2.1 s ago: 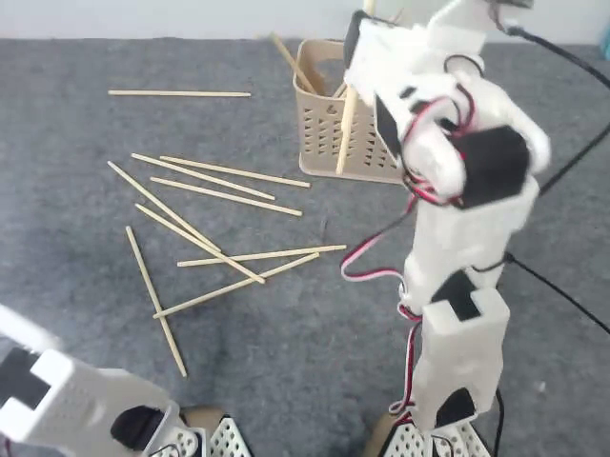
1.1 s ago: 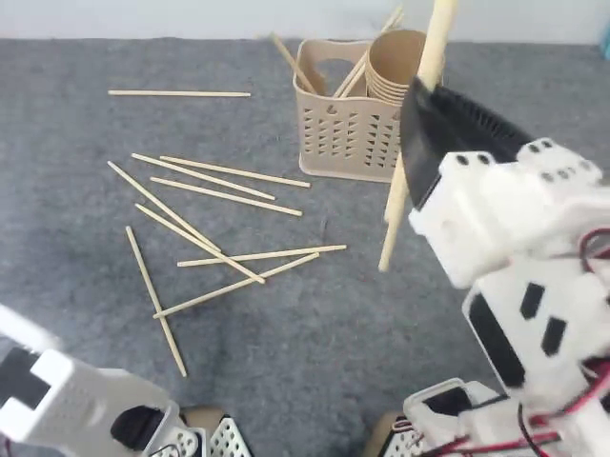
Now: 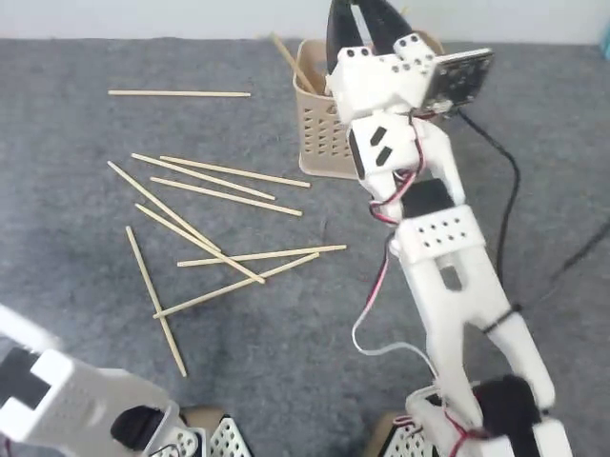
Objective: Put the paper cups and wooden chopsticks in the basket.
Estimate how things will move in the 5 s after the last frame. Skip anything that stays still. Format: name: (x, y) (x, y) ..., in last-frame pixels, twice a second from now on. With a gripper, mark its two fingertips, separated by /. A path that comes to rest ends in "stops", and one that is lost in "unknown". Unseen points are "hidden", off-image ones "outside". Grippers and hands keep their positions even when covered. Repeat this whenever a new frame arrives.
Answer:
wooden chopstick: (200, 243) (200, 243) (200, 243) (200, 243) (200, 243) (200, 242) (198, 235) (197, 214) (194, 163) (212, 25) (307, 41)
wooden chopstick: (351, 52) (347, 61) (343, 68) (339, 70) stops
wooden chopstick: (347, 33) (345, 47) (338, 57) (326, 62) (318, 65) stops
wooden chopstick: (313, 90) (313, 90) (313, 87) (315, 79) (315, 74) stops
left gripper: outside outside outside outside (134, 207)/(160, 194) (144, 216)/(167, 204) (148, 205)/(156, 200) (151, 171)/(158, 167) (149, 116)/(156, 113) (163, 0)/(171, 0) (284, 0)/(293, 0)
right gripper: (341, 0)/(355, 0) (339, 8)/(352, 8) (332, 35)/(347, 33) (319, 92)/(340, 84) (313, 141)/(337, 130) (313, 146)/(337, 137) (322, 163)/(346, 153) (309, 191)/(330, 182) (299, 213)/(318, 205) (307, 208)/(326, 202) (335, 196)/(355, 192)

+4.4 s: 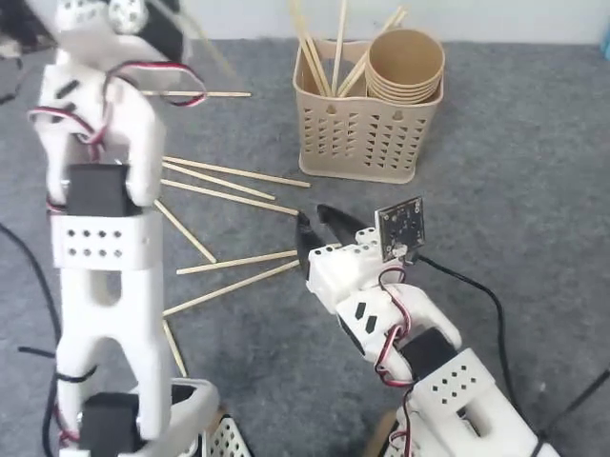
wooden chopstick: (189, 21) (307, 40) (310, 46) (312, 52) (313, 58) (308, 65) stops
left gripper: (133, 0)/(141, 0) (281, 0)/(290, 0) (293, 0)/(307, 0) (305, 0)/(324, 0) (286, 0)/(311, 0) (143, 0)/(173, 0) (122, 2)/(149, 1) (164, 19)/(182, 13) (181, 58)/(199, 52) (191, 99)/(214, 94) (190, 137)/(211, 135)
right gripper: (300, 211)/(318, 205) (335, 196)/(355, 192) (335, 196)/(355, 192) (336, 196)/(355, 192) (336, 196)/(356, 191) (336, 196)/(356, 191) (336, 196)/(356, 191) (336, 197)/(355, 192) (332, 201)/(351, 196) (334, 214)/(354, 210) (337, 220)/(357, 216)

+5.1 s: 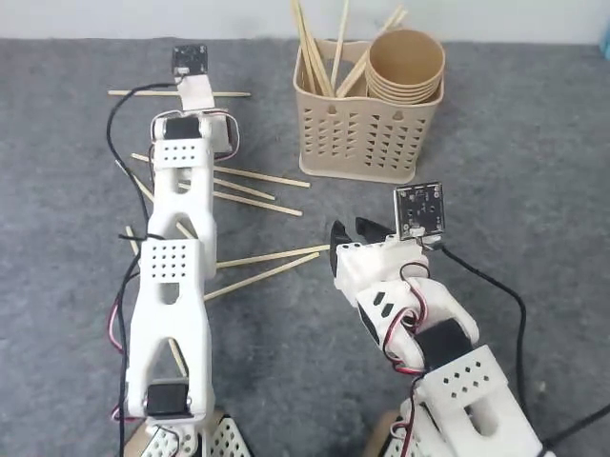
wooden chopstick: (234, 171) (233, 186) stops
wooden chopstick: (203, 176) (201, 185) (201, 185) (201, 185) (201, 185) (201, 185) (201, 185) (201, 185) (198, 191) (183, 211) (171, 228)
wooden chopstick: (226, 196) (226, 196) (226, 196) (226, 196) (226, 196) (226, 196) (226, 196) (226, 196) (224, 200) (223, 206) (222, 208)
wooden chopstick: (166, 210) (164, 212) (164, 212) (164, 212) (164, 212) (164, 212) (164, 212) (164, 212) (163, 214) (155, 217) (146, 218)
wooden chopstick: (260, 258) (260, 258) (260, 258) (260, 258) (260, 258) (260, 258) (260, 258) (260, 258) (260, 260) (259, 266) (259, 270)
left gripper: (189, 145)/(210, 143) (186, 176)/(205, 176) (160, 160)/(194, 159) (138, 175)/(190, 171) (141, 189)/(198, 180) (143, 188)/(187, 173) (148, 186)/(179, 174) (128, 183)/(156, 169) (117, 177)/(134, 168) (112, 169)/(122, 164) (98, 153)/(112, 147)

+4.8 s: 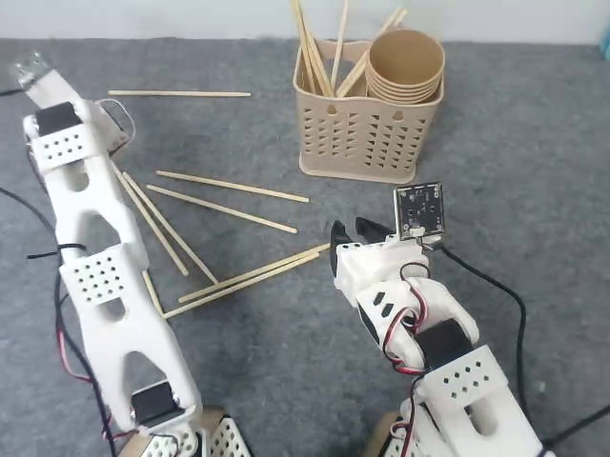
wooden chopstick: (147, 218) (145, 219) (145, 219) (148, 218) (135, 180) (110, 117) (121, 81) (132, 46) (133, 48) (128, 48) (128, 48)
left gripper: (107, 164)/(116, 159) (84, 138)/(105, 129) (103, 174)/(143, 155) (106, 172)/(124, 163) (91, 134)/(99, 129) (63, 72)/(71, 69) (79, 36)/(86, 34) (94, 0)/(101, 0) (94, 2)/(101, 0) (75, 6)/(82, 3) (78, 7)/(85, 4)

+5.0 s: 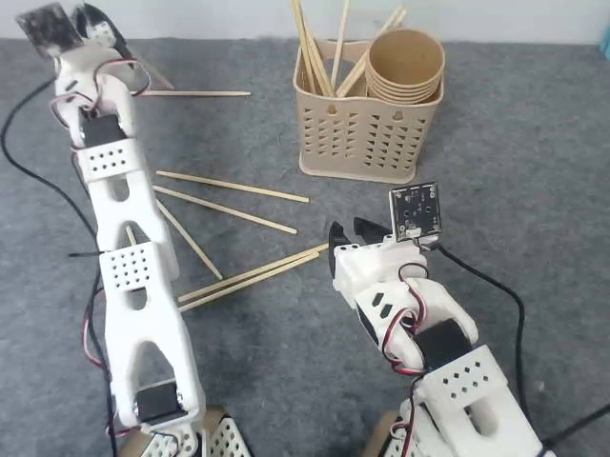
wooden chopstick: (179, 93) (179, 93) (179, 93) (179, 93) (179, 93) (179, 93) (179, 93) (179, 93) (180, 114) stops
wooden chopstick: (128, 48) (126, 49) (107, 52) hidden hidden hidden hidden hidden (151, 181) (116, 150) (139, 139)
left gripper: (78, 7)/(85, 4) (88, 23)/(95, 20) (81, 27)/(89, 23) (76, 10)/(84, 6) (95, 36)/(103, 32) (124, 81)/(132, 78) (116, 93)/(124, 90) (121, 112)/(129, 110) (152, 169)/(160, 169) (116, 141)/(124, 141) (139, 130)/(147, 130)

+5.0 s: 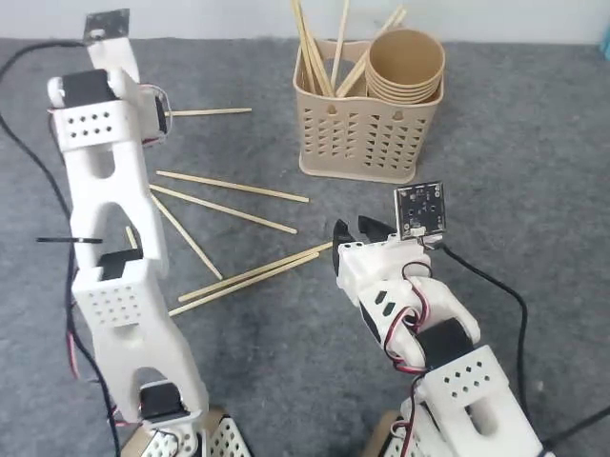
wooden chopstick: (180, 114) (181, 122) (182, 127) (182, 127) (182, 132) stops
wooden chopstick: (139, 139) (161, 180) (156, 194) (133, 172) (152, 177) (161, 208) (161, 234) (182, 248) stops
left gripper: (139, 130)/(147, 130) (159, 175)/(166, 176) (154, 190)/(161, 192) (133, 165)/(141, 167) (152, 171)/(159, 173) (157, 207)/(165, 209) (137, 234)/(173, 234) (136, 226)/(206, 226) (148, 178)/(203, 182) (151, 145)/(193, 153) (154, 136)/(177, 143)

